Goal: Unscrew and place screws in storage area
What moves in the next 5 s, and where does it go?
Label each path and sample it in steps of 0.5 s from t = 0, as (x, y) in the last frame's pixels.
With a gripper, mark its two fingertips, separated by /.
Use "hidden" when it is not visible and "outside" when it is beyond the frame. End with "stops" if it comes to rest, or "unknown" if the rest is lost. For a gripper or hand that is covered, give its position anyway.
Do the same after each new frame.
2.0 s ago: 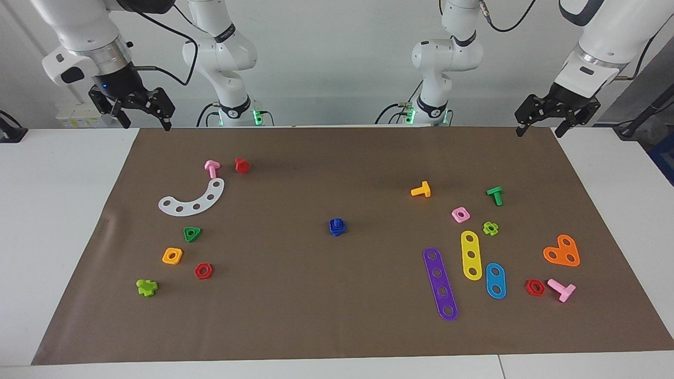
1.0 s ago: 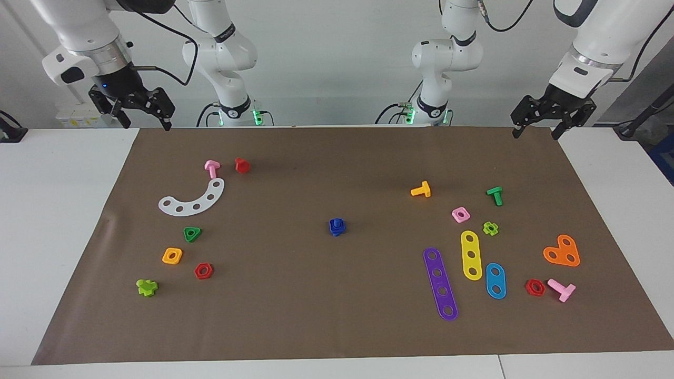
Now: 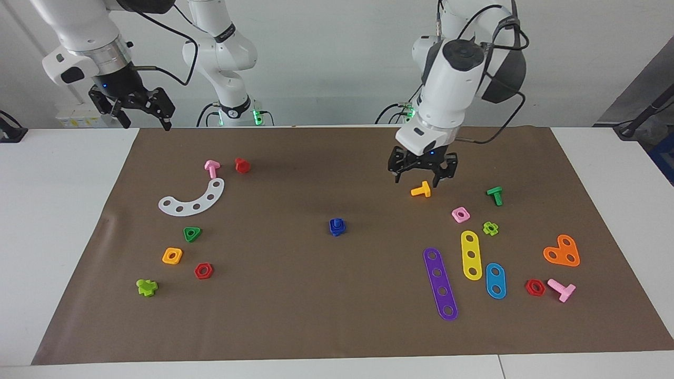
blue square nut: (337, 224) (337, 224) (337, 224) (337, 224) (337, 224) (337, 224) (337, 224) (338, 224) (339, 223) (350, 224) (371, 227)
robot's left gripper: (399, 181)/(433, 185) (354, 203)/(386, 207) (329, 222)/(358, 224) (326, 224)/(353, 226) (324, 224)/(350, 226) (324, 223)/(347, 225) (327, 225)/(346, 226) (330, 226)/(344, 227) (331, 225)/(345, 225) (332, 222)/(347, 222) (346, 221)/(362, 220)

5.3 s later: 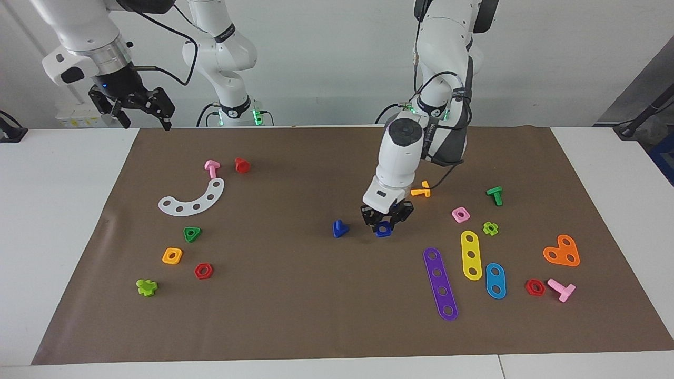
blue square nut: (383, 228) (417, 232) (437, 234) stops
blue triangle-head screw: (340, 228) (340, 228) (340, 228) (340, 228) (340, 228) (340, 228) (340, 228) (340, 228) (333, 227) (273, 226) (226, 236)
robot's left gripper: (374, 230)/(389, 228) (411, 234)/(425, 232) (430, 234)/(449, 231) (447, 224)/(476, 223) (491, 193)/(526, 193) (520, 148)/(558, 150) (519, 140)/(555, 141) (520, 137)/(556, 139) (530, 137)/(566, 137) stops
robot's right gripper: (129, 125)/(167, 128) (129, 125)/(167, 128) (129, 126)/(167, 128) (171, 143)/(210, 142) (281, 186)/(315, 184) (319, 219)/(348, 216) (330, 227)/(348, 225) (332, 229)/(346, 227) (336, 229)/(342, 228) (272, 223)/(279, 223) (216, 236)/(222, 236)

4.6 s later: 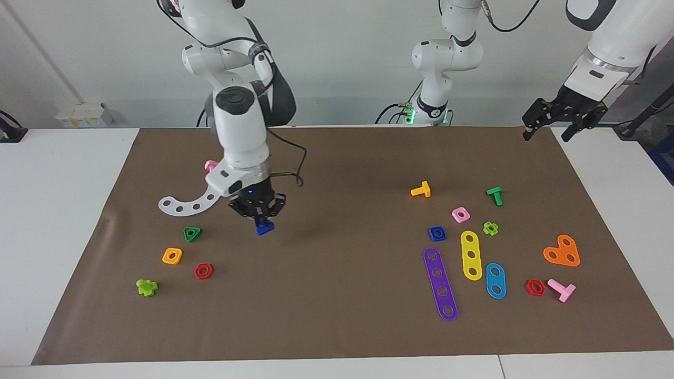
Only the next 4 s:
blue triangle-head screw: (264, 226) (221, 238) stops
robot's right gripper: (260, 224)/(267, 224) (215, 237)/(222, 236) (213, 235)/(222, 235) (191, 226)/(223, 226) (142, 167)/(178, 172) (122, 130)/(159, 136) (125, 129)/(163, 135) (139, 131)/(179, 133) (137, 131)/(176, 133)

